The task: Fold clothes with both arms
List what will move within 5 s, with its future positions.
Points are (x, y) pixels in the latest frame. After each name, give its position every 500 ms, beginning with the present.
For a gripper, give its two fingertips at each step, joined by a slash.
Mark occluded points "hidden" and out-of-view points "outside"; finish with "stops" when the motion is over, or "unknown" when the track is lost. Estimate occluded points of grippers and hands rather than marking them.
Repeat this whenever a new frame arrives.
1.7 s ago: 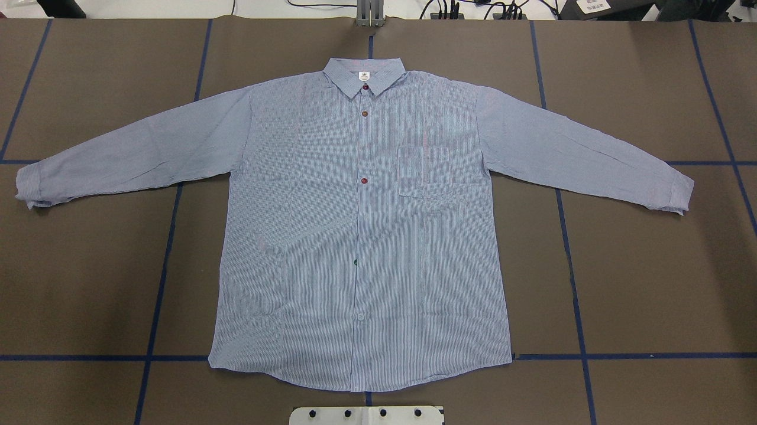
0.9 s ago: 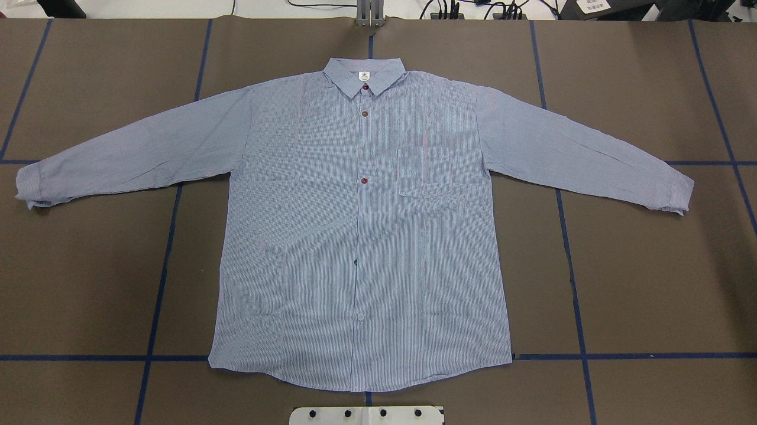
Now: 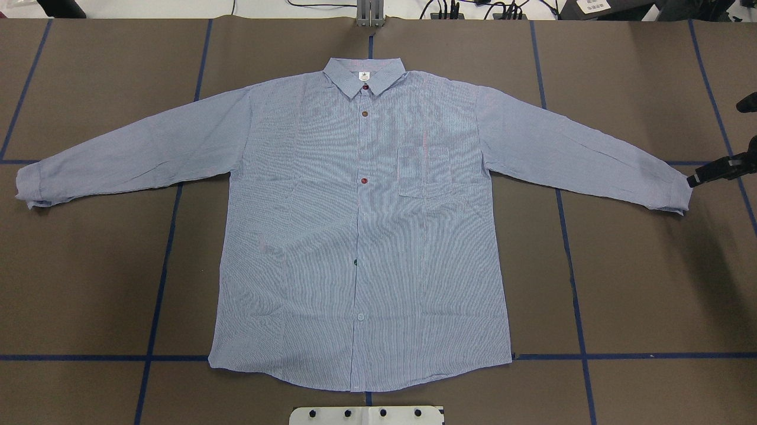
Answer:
blue striped shirt: (358, 214) (358, 214) (358, 214) (359, 214) (360, 214) (359, 213) (359, 213) (357, 212) (353, 211) (344, 212) (339, 215)
robot's right gripper: (691, 183)/(726, 176) (653, 193)/(689, 188) (657, 202)/(693, 198) (662, 208)/(699, 204) (665, 209)/(693, 206) (661, 207)/(680, 205) (665, 200)/(677, 199) (667, 183)/(669, 183) (617, 138)/(619, 137) (520, 102)/(521, 102) (432, 79)/(434, 78)

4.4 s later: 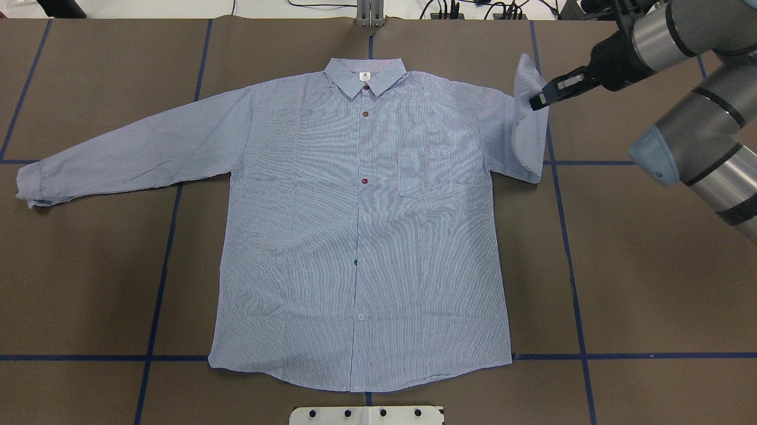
robot's left gripper: outside outside outside outside outside outside outside outside outside/(10, 153) (7, 183)/(48, 174) (8, 192)/(47, 183)
robot's right gripper: (533, 106)/(535, 105) (442, 82)/(444, 81) (392, 79)/(394, 78) (367, 113)/(369, 112) (338, 144)/(340, 143) (312, 160)/(322, 155) (291, 164)/(327, 146) (303, 164)/(345, 146) (342, 169)/(387, 152) (394, 169)/(443, 155) (403, 165)/(452, 153)

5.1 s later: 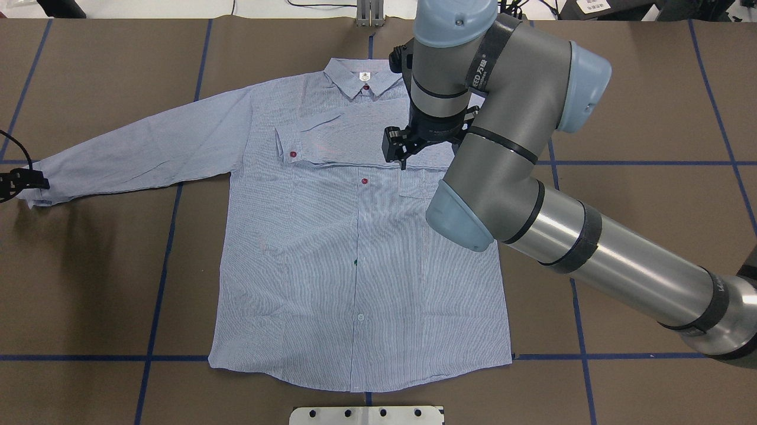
blue striped shirt: (336, 220) (336, 220) (336, 220) (335, 221) (335, 221) (338, 221) (344, 222) (350, 223) (355, 226) stops
robot's left gripper: (9, 192)/(47, 184) (16, 194)/(46, 188) (16, 195)/(45, 189) (31, 191)/(37, 190) (42, 181)/(43, 181) (59, 166)/(60, 166) (101, 119)/(102, 119) (170, 64)/(171, 64) (263, 58)/(264, 57) (329, 80)/(329, 79) (343, 92)/(343, 91)
robot's right gripper: (404, 165)/(452, 153) (406, 166)/(454, 154) (406, 166)/(454, 153) (408, 166)/(456, 154) (416, 167)/(464, 155) (453, 168)/(501, 157) (494, 171)/(543, 162) (533, 169)/(583, 161) (561, 169)/(610, 162) (570, 171)/(618, 164) (571, 172)/(619, 165)

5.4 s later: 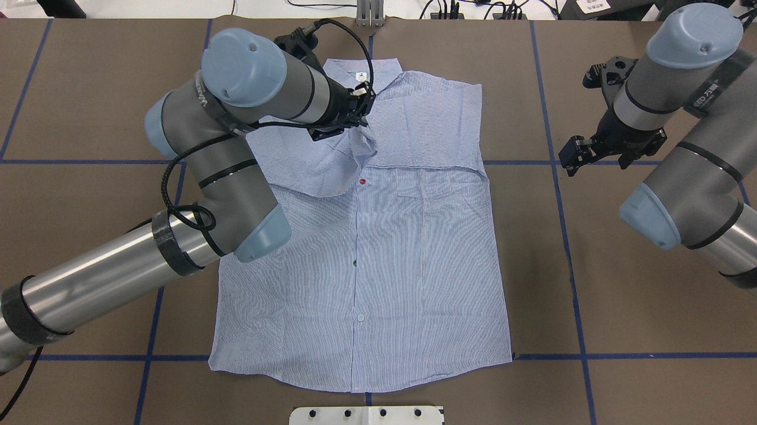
robot's left gripper: (362, 122)/(363, 121) (398, 174)/(399, 174) (408, 200)/(409, 200) (407, 199)/(430, 192) (394, 200)/(435, 187) (355, 210)/(398, 196) (309, 209)/(354, 195) (296, 202)/(344, 189) stops
robot's right gripper: (570, 173)/(618, 166) (569, 172)/(617, 165) (570, 172)/(618, 166) (569, 171)/(615, 165) (560, 169)/(604, 163) (550, 175)/(595, 172) (510, 231)/(555, 229) (491, 299)/(535, 299) (488, 341)/(533, 340) (491, 354)/(532, 353) (491, 363)/(527, 362)

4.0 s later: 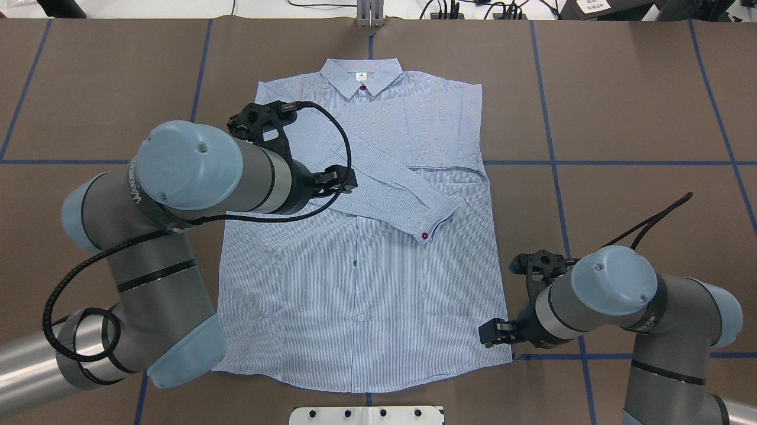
robot's left gripper: (298, 201)/(346, 188) (301, 199)/(349, 185) (300, 198)/(348, 185) (298, 198)/(347, 184) (298, 197)/(347, 184) (298, 197)/(346, 184) (294, 195)/(342, 181) (255, 212)/(303, 199) (187, 244)/(236, 232) (140, 273)/(185, 262) (173, 334)/(216, 317)
robot's right gripper: (488, 341)/(533, 340) (491, 354)/(532, 353) (491, 363)/(527, 362) (493, 365)/(520, 364) (499, 365)/(515, 364) (505, 364)/(512, 364) (504, 363)/(505, 363) (497, 357)/(497, 357) (493, 339)/(493, 339) (492, 326)/(493, 326) (492, 325)/(493, 325)

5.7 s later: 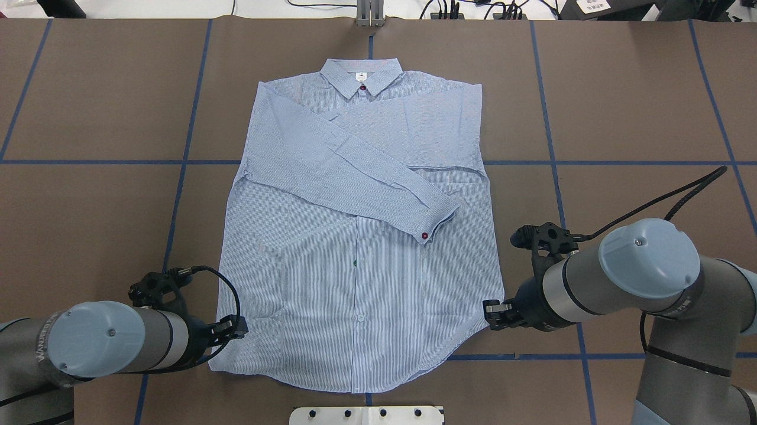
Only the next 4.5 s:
blue striped shirt: (360, 230) (360, 230) (360, 230) (360, 230) (359, 231) (356, 235) (354, 239) (353, 243) (355, 249) (357, 254)
robot's left gripper: (201, 348)/(241, 332) (202, 355)/(238, 340) (207, 360)/(232, 350) (207, 362)/(227, 355) (208, 365)/(221, 360) (216, 366)/(217, 365) (212, 368)/(213, 368) (213, 392)/(214, 392) (215, 416)/(216, 416) (201, 378)/(202, 378)
robot's right gripper: (492, 324)/(493, 324) (493, 324)/(493, 324) (493, 323)/(494, 323) (493, 323)/(494, 323) (493, 322)/(494, 322) (494, 320)/(495, 320) (492, 321)/(493, 321) (501, 342)/(501, 342) (517, 355)/(518, 355) (517, 327)/(517, 327)

